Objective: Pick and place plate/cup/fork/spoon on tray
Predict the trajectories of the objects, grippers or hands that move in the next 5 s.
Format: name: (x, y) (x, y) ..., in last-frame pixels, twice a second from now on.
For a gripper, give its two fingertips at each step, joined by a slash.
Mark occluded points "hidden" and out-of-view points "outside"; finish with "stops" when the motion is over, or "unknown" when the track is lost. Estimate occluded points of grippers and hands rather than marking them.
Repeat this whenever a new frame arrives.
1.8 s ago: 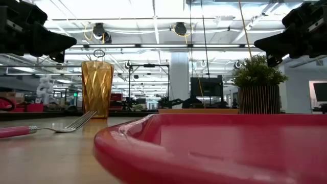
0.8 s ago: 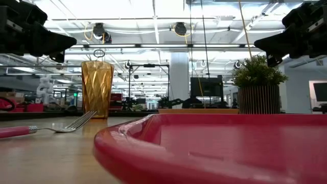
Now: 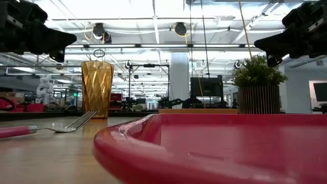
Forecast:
robot's left gripper: (75, 37)/(74, 37) (76, 26)/(75, 25) outside outside outside outside (109, 10)/(111, 4) (108, 13)/(111, 3) (102, 44)/(99, 38) (96, 68)/(92, 66) (97, 71)/(96, 70)
robot's right gripper: (256, 53)/(256, 53) (256, 53)/(256, 53) (256, 53)/(256, 53) (256, 53)/(256, 53) (256, 53)/(256, 53) (256, 53)/(256, 53) (256, 53)/(256, 53) (256, 52)/(256, 52) (256, 53)/(256, 53) (256, 52)/(256, 52) (256, 38)/(256, 38)

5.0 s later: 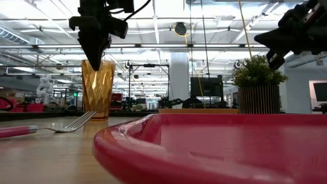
amber faceted cup: (98, 89) (104, 60) (119, 39) (146, 32) (162, 39) (171, 57) (179, 75) (181, 75) stops
robot's left gripper: (97, 71)/(96, 70) (106, 43)/(106, 43) (122, 7)/(122, 7) outside (162, 2)/(162, 1) (171, 26)/(171, 26) (177, 37)/(177, 36) (185, 37)/(187, 30) (176, 17)/(179, 2) outside outside
robot's right gripper: (256, 38)/(256, 38) (253, 35)/(253, 35) (252, 36)/(252, 36) (257, 33)/(257, 33) (261, 33)/(261, 33) (262, 32)/(262, 32) (262, 32)/(262, 32) (262, 32)/(262, 32) (259, 28)/(259, 28) (237, 34)/(237, 34) (219, 56)/(219, 60)

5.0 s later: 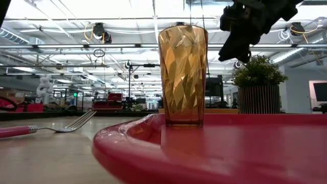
orange plate: (199, 113) (199, 113) (199, 113) (199, 113) (199, 113) (199, 109) (208, 88) (240, 71) (273, 57) (292, 56) (304, 59)
robot's left gripper: outside outside (132, 6)/outside outside outside outside (123, 11)/(127, 3) (108, 29)/(113, 24) (102, 37)/(106, 32) (100, 34)/(105, 28) (84, 22)/(91, 15)
robot's right gripper: (219, 56)/(219, 60) (226, 63)/(224, 68) (228, 91)/(223, 91) (228, 113)/(221, 110) (221, 116)/(219, 114) (219, 111)/(219, 111) (218, 78)/(218, 78) (237, 47)/(237, 47) (275, 1)/(275, 1) outside outside

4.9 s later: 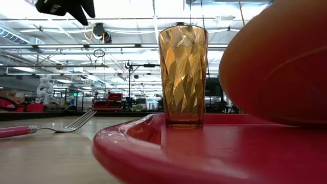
orange plate: (304, 58) (304, 66) (304, 73) (299, 122) stops
fork with pink handle: (37, 128) (37, 128) (37, 128) (37, 128) (37, 128) (37, 128) (37, 128) (36, 128) (30, 127) (32, 107) (34, 86)
robot's left gripper: (87, 24)/(93, 17) (77, 15)/(83, 7) (74, 13)/(80, 5) (67, 17)/(74, 7) (39, 28)/(48, 15) (5, 92)/(18, 84) (16, 119)/(35, 115) (24, 135)/(41, 134) (32, 137)/(40, 137) (32, 135)/(35, 135) (48, 104)/(51, 103)

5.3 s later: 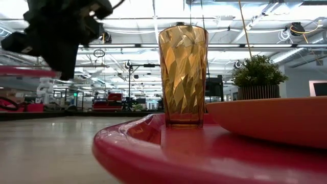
fork with pink handle: (36, 74) (81, 6) hidden hidden hidden hidden hidden hidden hidden hidden hidden
robot's left gripper: (66, 79)/(69, 78) (105, 21)/(108, 18) outside outside outside outside outside outside outside outside outside

